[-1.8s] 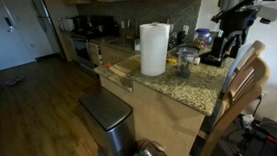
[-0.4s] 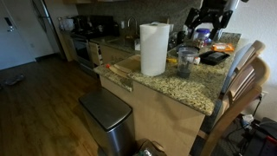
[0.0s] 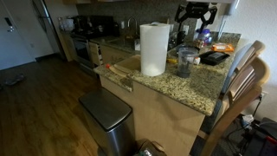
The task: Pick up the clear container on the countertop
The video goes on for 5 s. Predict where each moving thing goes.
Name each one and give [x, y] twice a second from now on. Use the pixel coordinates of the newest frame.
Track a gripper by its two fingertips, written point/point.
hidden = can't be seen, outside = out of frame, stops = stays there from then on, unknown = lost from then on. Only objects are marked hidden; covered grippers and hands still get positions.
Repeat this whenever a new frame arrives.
clear plastic container: [187, 62] [187, 62] [187, 62] [187, 62] [187, 62] [187, 63] [188, 63] [189, 63] [196, 63] [201, 64] [202, 65]
gripper: [199, 32]/[179, 30] [210, 23]/[188, 22] [212, 34]/[191, 33] [217, 46]/[198, 45] [213, 53]/[195, 51] [211, 54]/[193, 53] [209, 57]/[192, 56] [205, 59]/[195, 59] [204, 57]/[202, 57] [226, 31]/[226, 31] [243, 21]/[239, 22]

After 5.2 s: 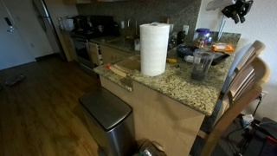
gripper: [242, 22]/[237, 22] [233, 22]/[218, 24] [228, 23]/[216, 25] [216, 30]/[197, 34] [218, 39]/[198, 45] [233, 45]/[212, 53] [231, 45]/[210, 52] [220, 56]/[201, 60] [218, 57]/[201, 60] [210, 59]/[204, 60] [207, 58]/[207, 58]

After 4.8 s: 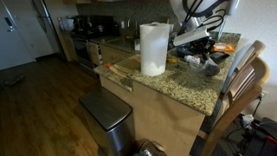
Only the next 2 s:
clear plastic container: [205, 66] [207, 64] [212, 62] [219, 64] [221, 65]
gripper: [206, 59]/[206, 59] [209, 57]/[208, 57] [230, 37]/[229, 37] [252, 26]/[249, 26] [257, 30]/[249, 31]

